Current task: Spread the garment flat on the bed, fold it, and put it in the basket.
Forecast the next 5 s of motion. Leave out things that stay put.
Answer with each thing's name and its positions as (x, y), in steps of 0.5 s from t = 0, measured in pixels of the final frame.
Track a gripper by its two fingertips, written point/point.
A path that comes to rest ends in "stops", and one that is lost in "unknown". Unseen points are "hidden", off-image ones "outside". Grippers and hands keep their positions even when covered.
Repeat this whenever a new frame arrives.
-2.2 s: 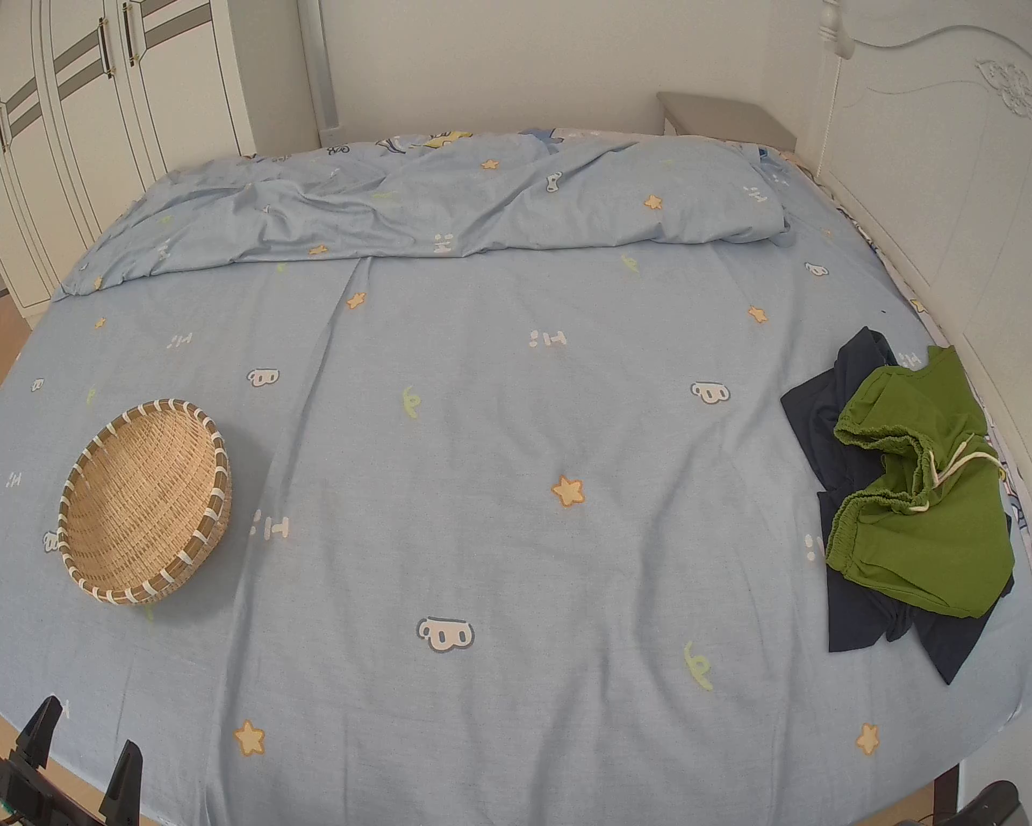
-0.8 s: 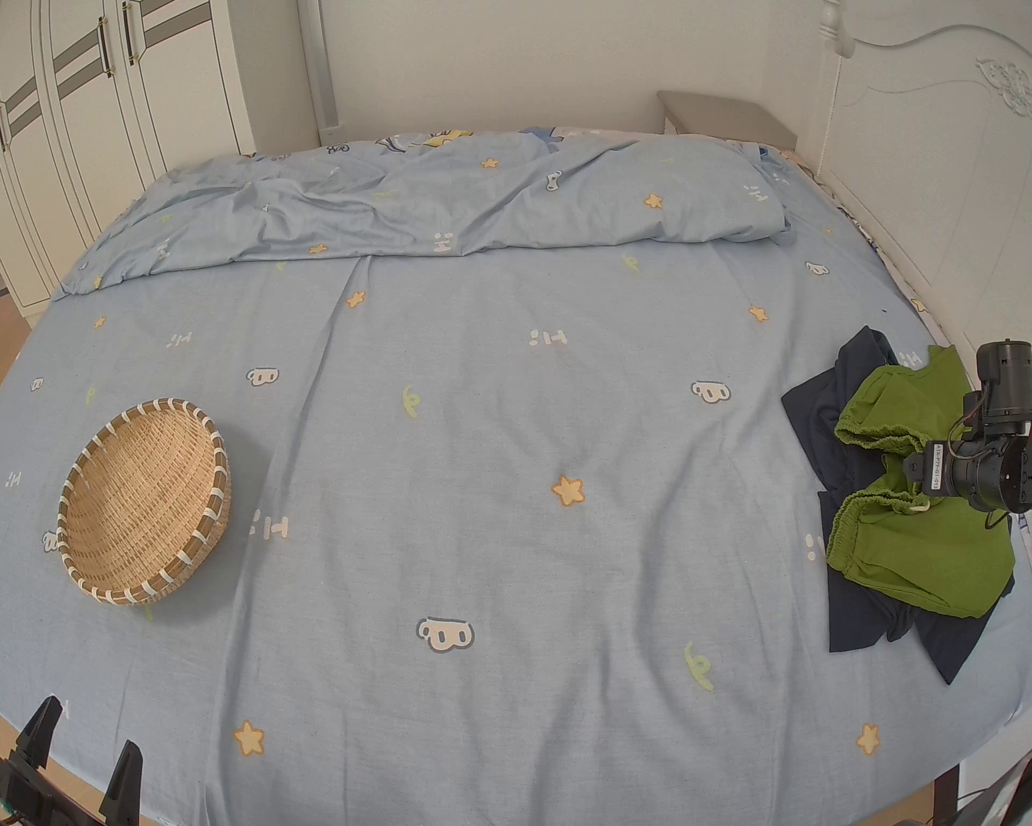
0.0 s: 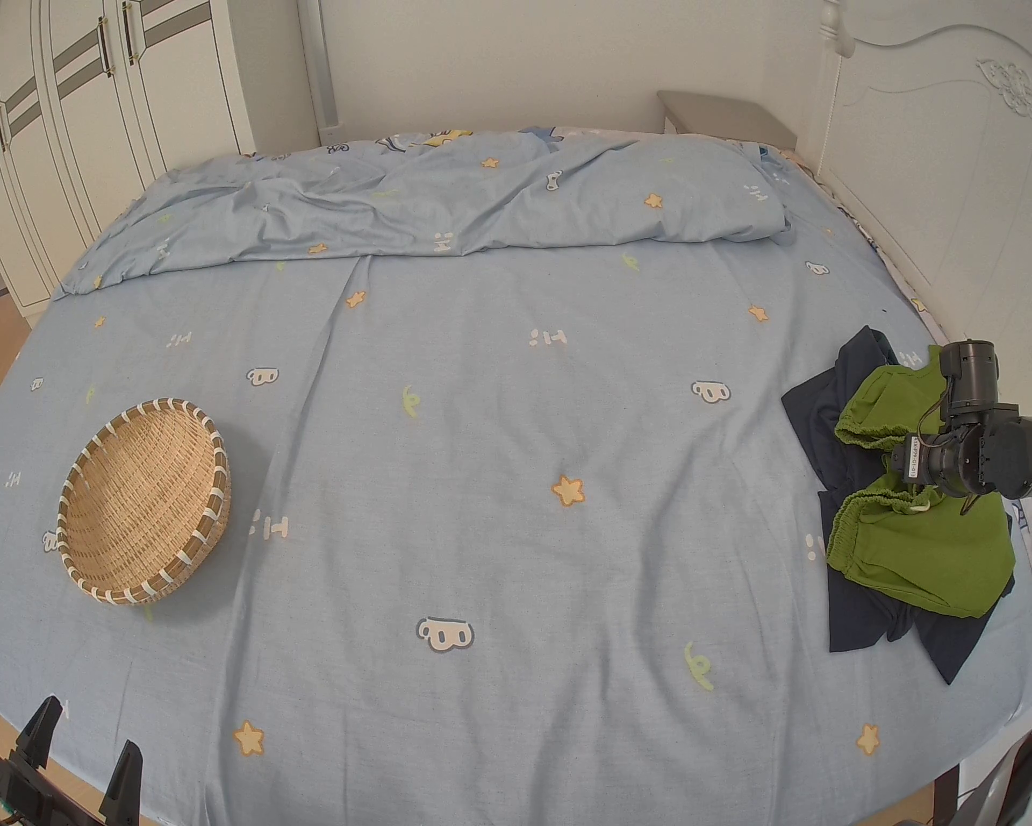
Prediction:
green drawstring shorts: (922, 489) (922, 489) (918, 490) (886, 500) (816, 534) (658, 566) (580, 579) (571, 587) stops
robot's left gripper: (53, 694)/(126, 739) (53, 694)/(127, 739) (53, 694)/(126, 739) (53, 694)/(127, 739) (53, 694)/(127, 739) (53, 694)/(127, 739) (53, 694)/(127, 739) (53, 693)/(128, 740) (33, 678)/(106, 729) (105, 656)/(147, 708) (266, 663)/(308, 665)
robot's right gripper: (892, 461)/(953, 462) (917, 468)/(924, 468) (893, 452)/(900, 454) (844, 408)/(852, 413) (739, 439)/(748, 442) (506, 443)/(520, 446) (367, 434)/(383, 438) (320, 489)/(436, 505) (453, 442)/(560, 474) (626, 457)/(708, 491) (730, 482)/(789, 510)

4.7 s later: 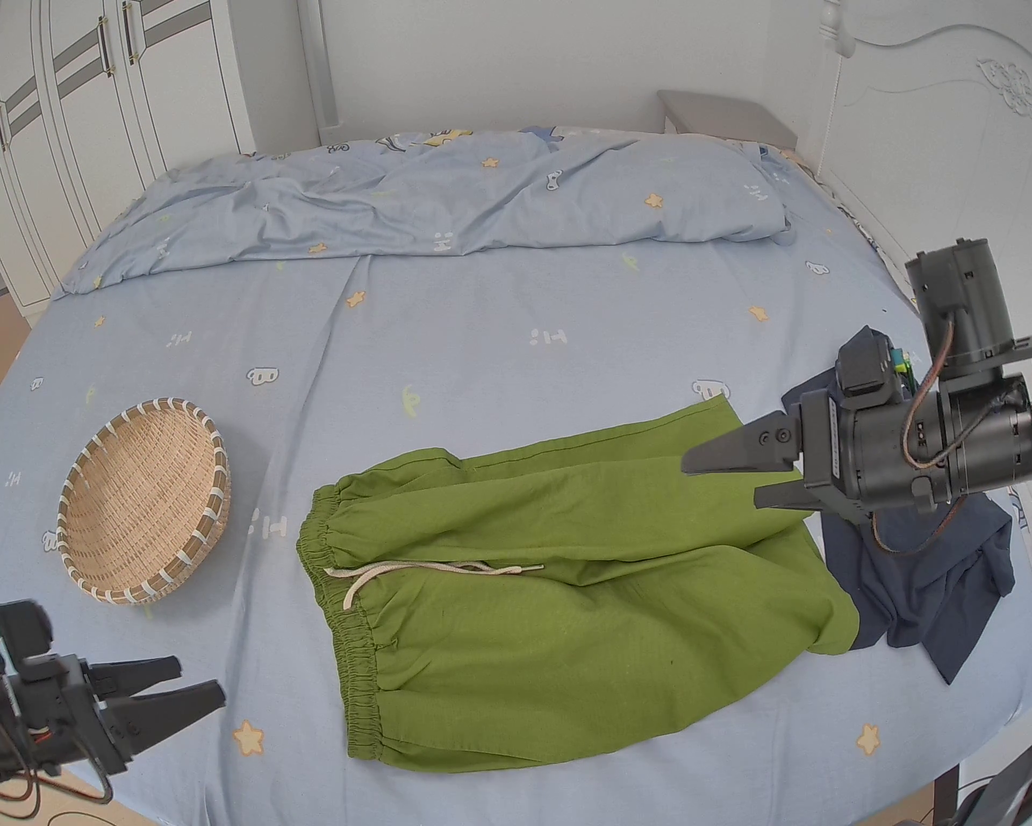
green drawstring shorts: (571, 587) (571, 587) (571, 587) (571, 587) (571, 583) (571, 562) (570, 549) stops
robot's left gripper: (171, 654)/(207, 682) (311, 685)/(357, 678) (327, 734)/(376, 723) (348, 725)/(398, 713) (374, 726)/(379, 725) (343, 687)/(347, 683) (294, 584)/(296, 579) stops
robot's right gripper: (681, 466)/(751, 497) (755, 491)/(809, 518) (769, 499)/(821, 526) (768, 501)/(821, 527) (769, 500)/(822, 527) (767, 509)/(820, 534) (775, 588)/(828, 601) (767, 645)/(812, 650) (765, 674)/(803, 662) (754, 683)/(788, 664) (749, 681)/(758, 676)

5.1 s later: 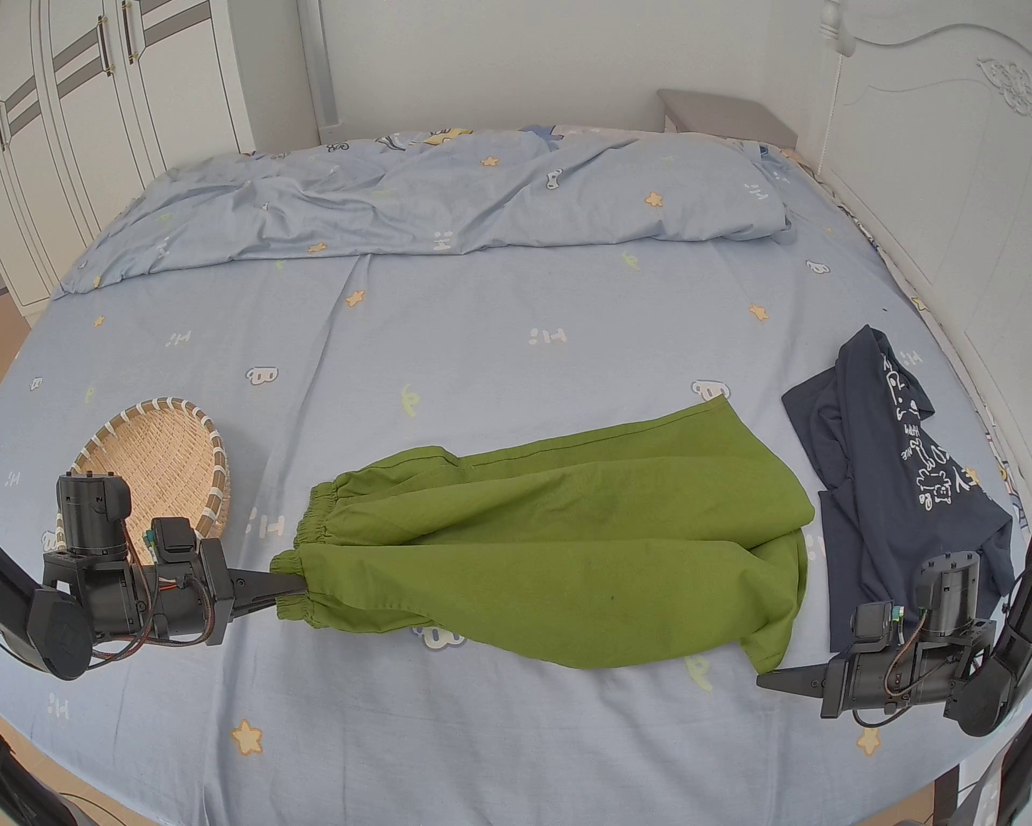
green drawstring shorts: (568, 544) (568, 544) (568, 548) (568, 549) (568, 549) (568, 547) (568, 557) (569, 571) (566, 583) (556, 605) (555, 611)
robot's left gripper: (294, 581)/(297, 577) (293, 584)/(296, 580) (296, 599)/(299, 594) (296, 598)/(299, 593) (295, 595)/(297, 590) (295, 594)/(298, 589) (294, 601)/(297, 596) (292, 638)/(295, 633) (281, 688)/(284, 684) (256, 715)/(260, 713) (259, 732)/(263, 730)
robot's right gripper: (753, 681)/(755, 679) (773, 671)/(775, 670) (812, 664)/(814, 664) (793, 681)/(818, 671) (760, 668)/(794, 653) (744, 647)/(770, 638) (764, 660)/(767, 659) (788, 690)/(791, 690) (818, 675)/(821, 674) (807, 723)/(809, 722) (778, 772)/(817, 753)

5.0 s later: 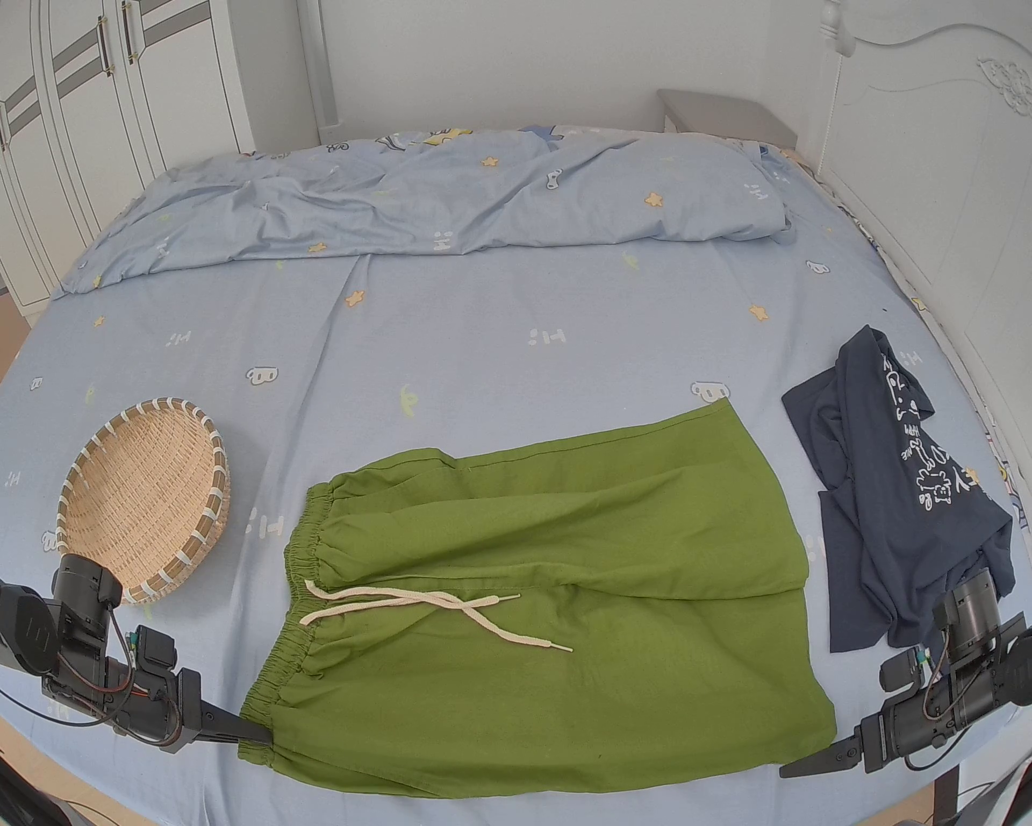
robot's right gripper: (778, 772)/(817, 753) (793, 715)/(827, 705) (776, 641)/(810, 637) (776, 625)/(780, 625) (775, 567)/(777, 567) (757, 549)/(787, 560) (810, 609)/(831, 624) (795, 716)/(816, 709) (776, 708)/(800, 704) (766, 702)/(794, 697) (755, 698)/(778, 687)

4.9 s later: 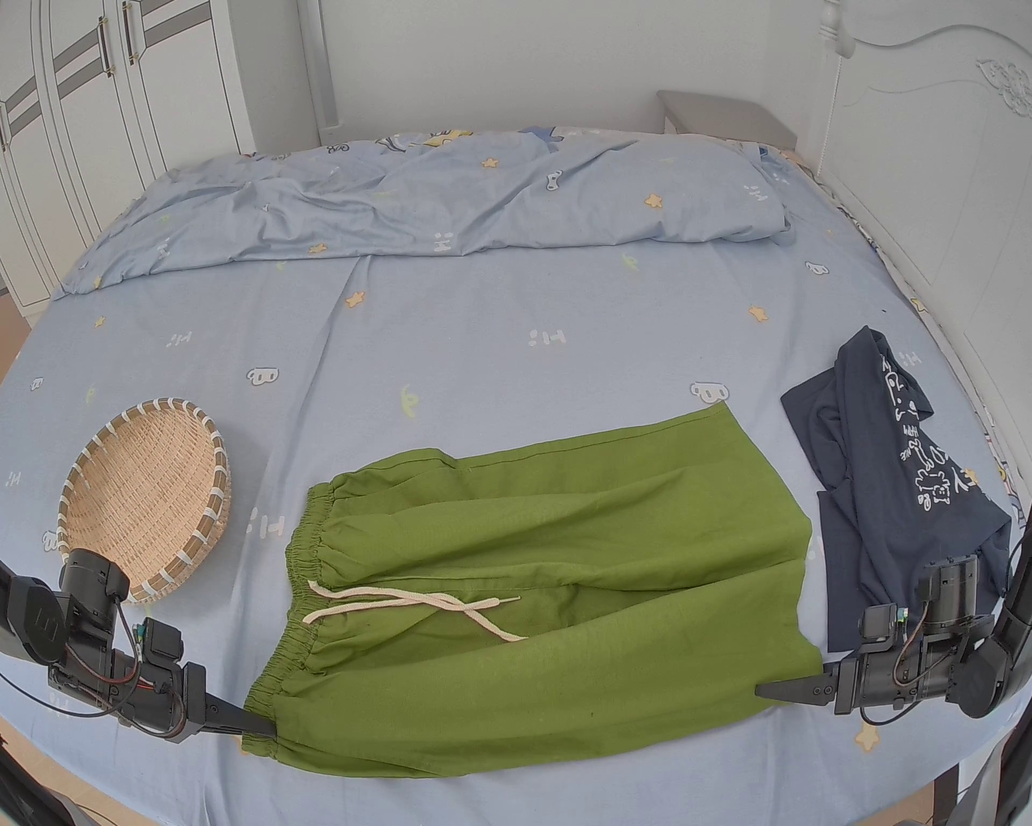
green drawstring shorts: (552, 599) (550, 600) (549, 614) (548, 627) (547, 640) stops
robot's left gripper: (263, 724)/(267, 721) (262, 722)/(266, 720) (259, 742)/(263, 739) (255, 789)/(259, 788) (251, 798)/(255, 797) (236, 797)/(273, 791) (224, 774)/(269, 762) (208, 629)/(253, 607) (237, 497)/(282, 464) (273, 505)/(318, 474) (289, 513)/(334, 484)
robot's right gripper: (754, 693)/(781, 679) (766, 706)/(768, 705) (779, 757)/(782, 756) (798, 786)/(801, 785) (801, 804)/(804, 803) (785, 811)/(808, 800) (793, 791)/(829, 771) (862, 562)/(888, 547) (806, 364)/(839, 372) (760, 388)/(797, 397) (755, 396)/(792, 405)

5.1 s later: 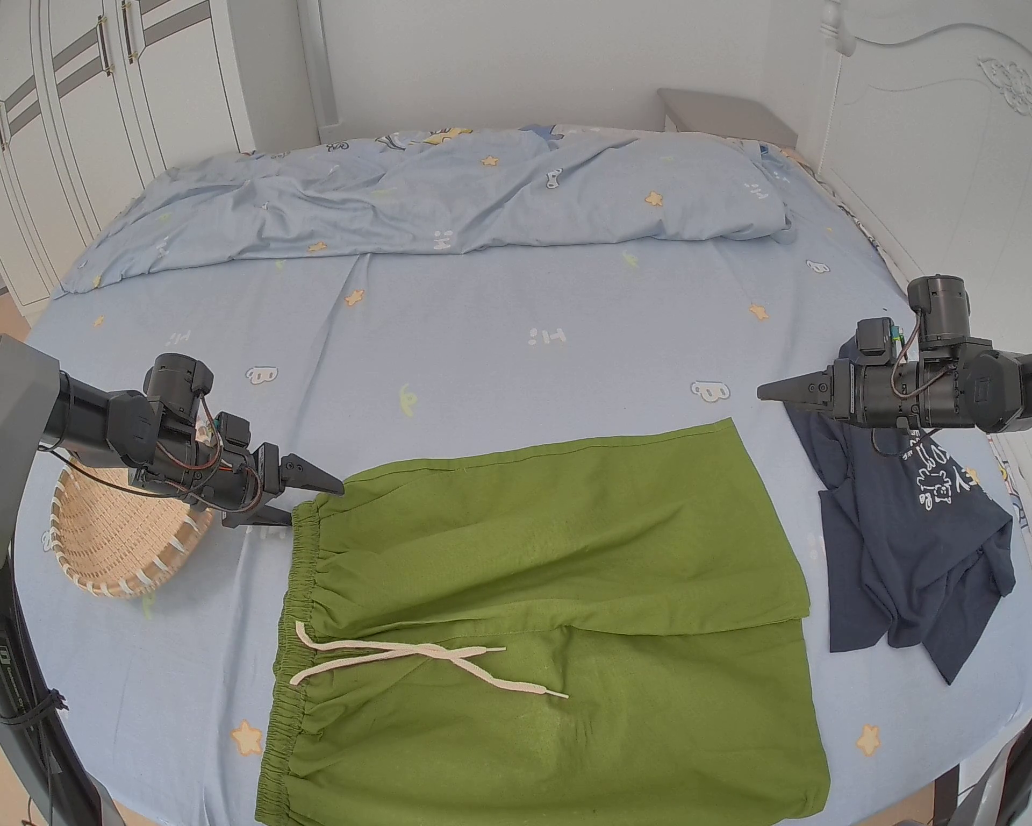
robot's left gripper: (291, 513)/(336, 485) (315, 504)/(320, 501) (308, 498)/(313, 495) (304, 494)/(309, 491) (304, 494)/(309, 490) (304, 493)/(309, 490) (302, 489)/(307, 486) (291, 478)/(296, 475) (282, 478)/(297, 468) (264, 469)/(308, 440) (237, 569)/(282, 541)
robot's right gripper: (755, 396)/(792, 405) (755, 396)/(793, 405) (734, 410)/(773, 417) (706, 427)/(745, 430) (698, 429)/(739, 431) (697, 434)/(725, 437) (712, 420)/(714, 420) (717, 385)/(720, 386) (703, 372)/(734, 383) (714, 343)/(757, 364) (788, 395)/(829, 423)

